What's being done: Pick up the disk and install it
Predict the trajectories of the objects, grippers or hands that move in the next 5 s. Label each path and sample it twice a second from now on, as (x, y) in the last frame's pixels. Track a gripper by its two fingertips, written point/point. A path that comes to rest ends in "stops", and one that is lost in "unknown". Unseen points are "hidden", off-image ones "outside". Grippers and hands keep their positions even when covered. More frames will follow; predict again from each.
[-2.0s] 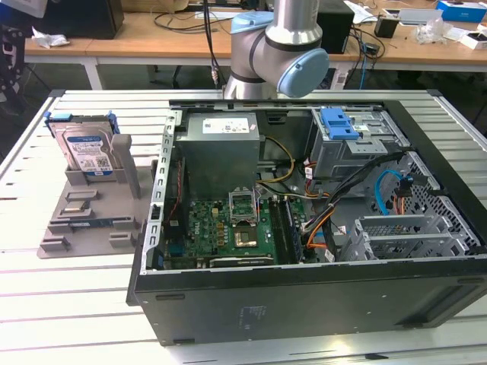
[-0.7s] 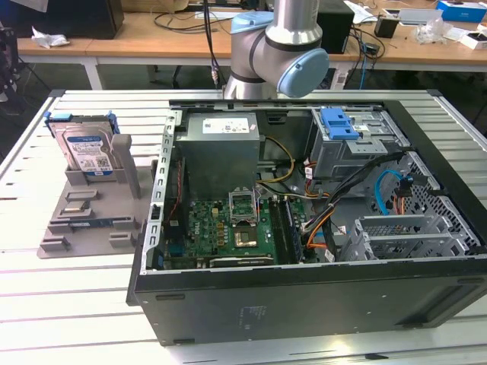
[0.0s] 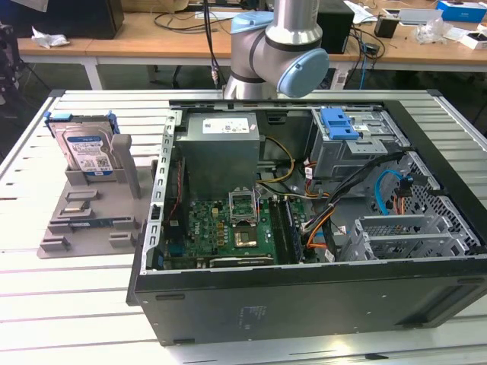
black two-finger gripper: (8, 118)/(19, 105) (7, 118)/(19, 104) (7, 117)/(19, 103) (9, 115)/(21, 101) (11, 112)/(23, 98) (14, 110)/(26, 96) (19, 107)/(31, 93) (25, 104)/(37, 91) (30, 101)/(42, 88) (35, 99)/(46, 86) (38, 98)/(49, 85)

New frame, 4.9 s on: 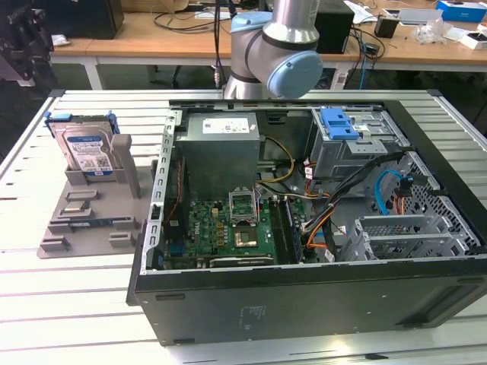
black two-finger gripper: (37, 98)/(49, 85) (39, 98)/(50, 85) (41, 98)/(52, 85) (43, 99)/(54, 86) (45, 103)/(56, 89) (49, 106)/(59, 93) (52, 113)/(62, 99) (55, 119)/(65, 105) (57, 124)/(67, 109) (61, 129)/(70, 115) (65, 135)/(74, 121)

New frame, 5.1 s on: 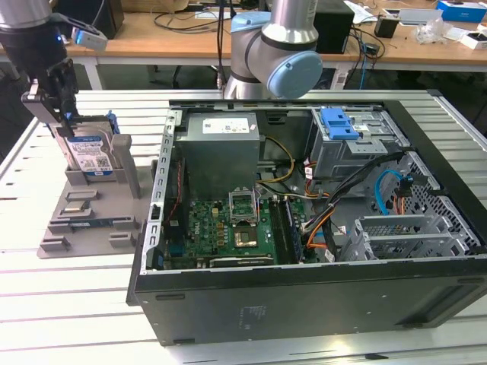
hard disk in blue caddy: (88, 146) (88, 146) (88, 146) (88, 146) (88, 146) (88, 146) (88, 145) (88, 144) (86, 140) (85, 137) (84, 134)
black two-finger gripper: (66, 136)/(75, 122) (72, 144)/(79, 129) (73, 144)/(80, 130) (74, 144)/(80, 132) (75, 143)/(78, 135) (75, 143)/(78, 135) (74, 142)/(78, 135) (74, 141)/(78, 133) (72, 136)/(76, 128) (70, 132)/(74, 124) (70, 129)/(73, 121)

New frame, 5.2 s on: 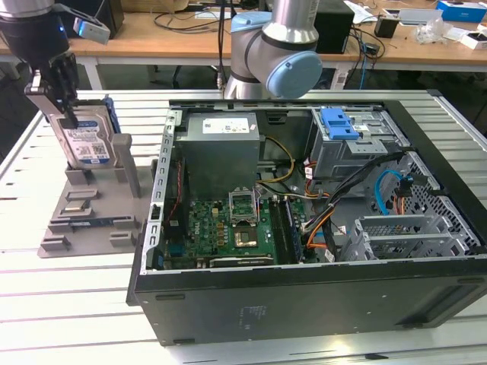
hard disk in blue caddy: (84, 133) (83, 131) (82, 128) (81, 125) (79, 118) (77, 112) (75, 105) (73, 97) (70, 91) (67, 83) (64, 74)
black two-finger gripper: (69, 128)/(73, 120) (68, 125)/(72, 118) (68, 123)/(71, 115) (66, 119)/(70, 112) (64, 112)/(68, 104) (61, 104)/(66, 97) (58, 96)/(63, 90) (55, 88)/(60, 81) (52, 81)/(57, 75) (48, 73)/(53, 66) (44, 63)/(49, 56)

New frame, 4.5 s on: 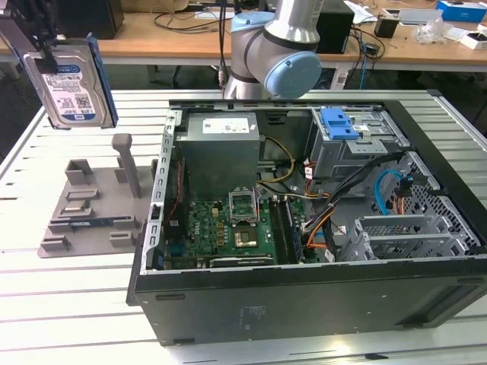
hard disk in blue caddy: (67, 83) (64, 74) (61, 65) (58, 59) (55, 51) (51, 42) (47, 31) (45, 25) (45, 24) (48, 24) (63, 24)
black two-finger gripper: (48, 73)/(53, 66) (44, 63)/(49, 56) (40, 54)/(45, 47) (36, 46)/(42, 40) (32, 38)/(38, 32) (28, 28)/(34, 23) (22, 15)/(28, 10) (19, 8)/(26, 4) (20, 7)/(27, 2) (23, 7)/(30, 2) (39, 7)/(45, 2)

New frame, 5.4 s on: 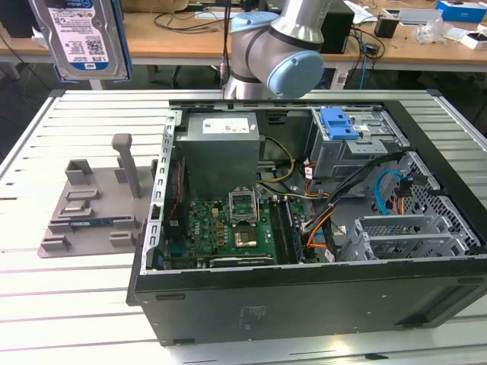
hard disk in blue caddy: (78, 24) (100, 24) (116, 24) (131, 24) (148, 24) (162, 24) (176, 24) (190, 24) (207, 24) (227, 24) (243, 24)
black two-finger gripper: (56, 8)/(61, 2) (78, 8)/(83, 3) (95, 8)/(99, 3) (112, 9)/(115, 3) (131, 9)/(134, 4) (146, 9)/(149, 4) (160, 10)/(163, 4) (175, 10)/(177, 5) (193, 11)/(195, 5) (215, 11)/(216, 6) (232, 11)/(233, 6)

